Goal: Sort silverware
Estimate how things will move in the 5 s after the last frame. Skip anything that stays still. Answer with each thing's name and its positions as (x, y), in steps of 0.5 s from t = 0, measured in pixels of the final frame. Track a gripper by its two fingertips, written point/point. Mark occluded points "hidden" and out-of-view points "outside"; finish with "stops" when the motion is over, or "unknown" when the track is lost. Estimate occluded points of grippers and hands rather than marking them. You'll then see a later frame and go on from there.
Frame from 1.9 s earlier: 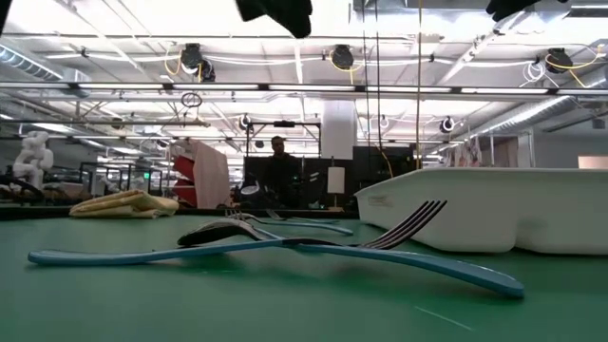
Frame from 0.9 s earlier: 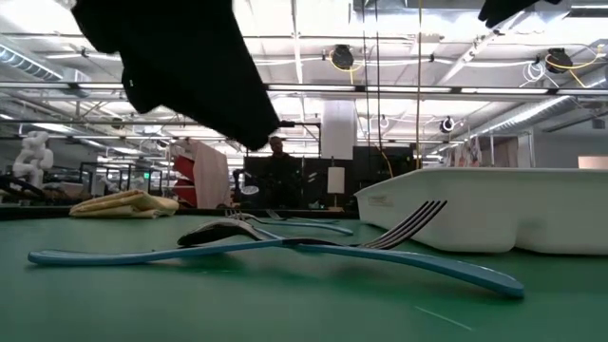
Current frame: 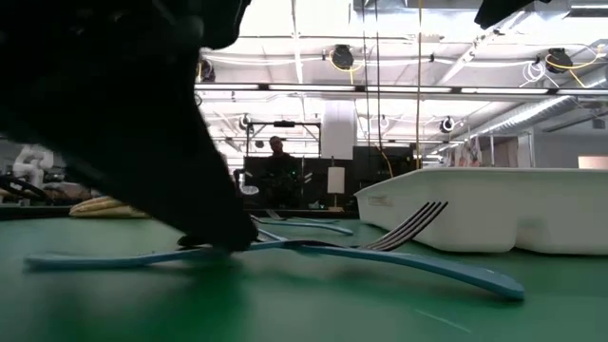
blue-handled fork: (240, 247) (207, 245) (221, 162) (359, 57) (408, 135) (402, 154) (409, 162) hidden hidden hidden hidden
robot's left gripper: (229, 245)/(237, 243) (221, 324)/(222, 326) (272, 155)/(272, 155) (379, 55)/(380, 55) (415, 130)/(415, 130) (402, 162)/(402, 162) (402, 182)/(407, 177) (406, 189)/(425, 169) (323, 130)/(340, 121) (290, 172)/(290, 175) (280, 208)/(274, 212)

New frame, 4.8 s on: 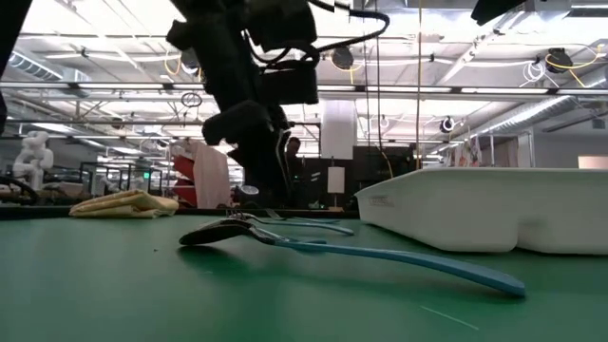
blue-handled spoon: (291, 223) (286, 223) (282, 214) (291, 149) (345, 23) (386, 8) (404, 54) (384, 35) (393, 23) (396, 20) (408, 31)
robot's left gripper: (288, 197)/(284, 201) (265, 224)/(256, 230) (262, 233)/(261, 233) (304, 170)/(305, 170) outside outside (425, 35)/(426, 35) (399, 15)/(400, 15) outside outside outside
robot's right gripper: (471, 21)/(476, 26) (470, 21)/(476, 26) (469, 20)/(475, 25) (468, 20)/(475, 25) (456, 8)/(462, 15) outside outside outside outside outside outside

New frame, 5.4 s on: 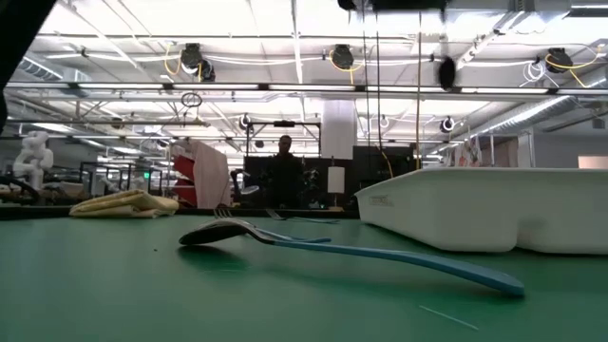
blue-handled spoon: (446, 52) (501, 91) (557, 129) (591, 152) hidden hidden hidden hidden hidden hidden hidden
blue-handled spoon: (351, 253) (351, 253) (351, 253) (351, 253) (351, 253) (351, 253) (351, 253) (351, 253) (351, 253) (331, 250) (330, 161)
robot's left gripper: (434, 0)/outside (400, 17)/(411, 14) (395, 26)/(405, 22) (393, 25)/(404, 22) (394, 26)/(405, 21) (373, 79)/(381, 76) (308, 116)/(303, 115) (286, 174)/(276, 175) (279, 225)/(260, 232) (266, 312)/(263, 315) (342, 118)/(343, 117)
robot's right gripper: (431, 2)/(431, 2) (493, 44)/(493, 44) (541, 100)/(541, 100) (606, 136)/(606, 135) outside outside outside outside outside outside outside

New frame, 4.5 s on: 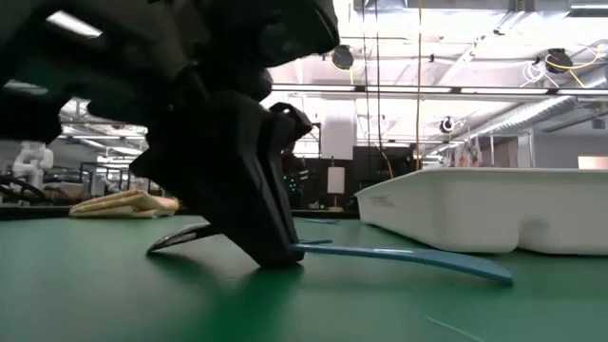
blue-handled spoon: (331, 250) (330, 161) (329, 73) (335, 6) (343, 6) (352, 7) (363, 11) (423, 44) (494, 77) (533, 111) (565, 146)
robot's left gripper: (266, 312)/(263, 315) (342, 118)/(343, 117) (345, 44)/(346, 42) outside outside outside outside (402, 16)/outside (356, 79)/(372, 63) (343, 90)/(360, 78) (331, 103)/(349, 95)
robot's right gripper: outside outside outside outside outside outside outside outside (465, 56)/(465, 56) (519, 130)/(519, 130) (578, 160)/(578, 160)

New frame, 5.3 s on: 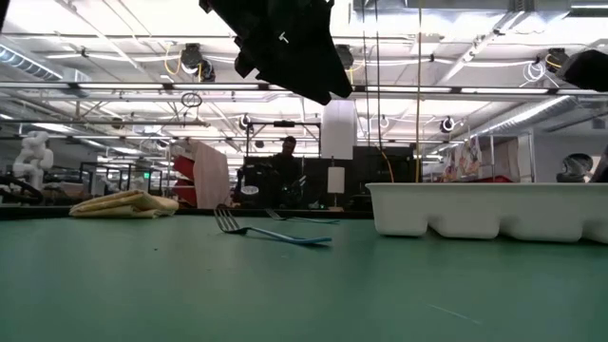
blue-handled spoon: (583, 167) (577, 178) (566, 181) (551, 179) hidden hidden hidden hidden hidden hidden hidden
white cutlery tray: (507, 211) (503, 211) (496, 211) (486, 210) (483, 210) (478, 210) stops
robot's right gripper: (599, 190)/(599, 190) (606, 210)/(606, 210) (561, 204)/(561, 204) (546, 208)/(546, 208) (555, 217)/(543, 210) (554, 217)/(526, 198) (549, 195)/(523, 177) outside outside (589, 166)/(589, 166) (578, 170)/(578, 170)

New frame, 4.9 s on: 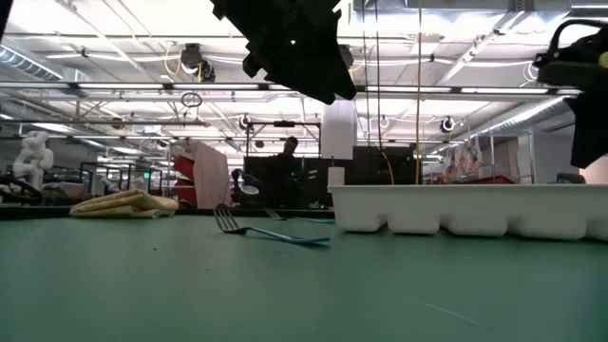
robot's left gripper: (335, 102)/(354, 96) (335, 102)/(354, 97) (335, 103)/(353, 98) (333, 105)/(350, 102) (328, 109)/(342, 110) stops
robot's right gripper: (579, 166)/(579, 166) (575, 172)/(575, 172) (588, 176)/(588, 176) (592, 192)/(592, 192) (547, 195)/(547, 195) (550, 147)/(559, 148) (576, 145)/(569, 146) (587, 182)/(569, 179) (589, 216)/(566, 209) (589, 220)/(588, 219) (487, 147)/(487, 147)

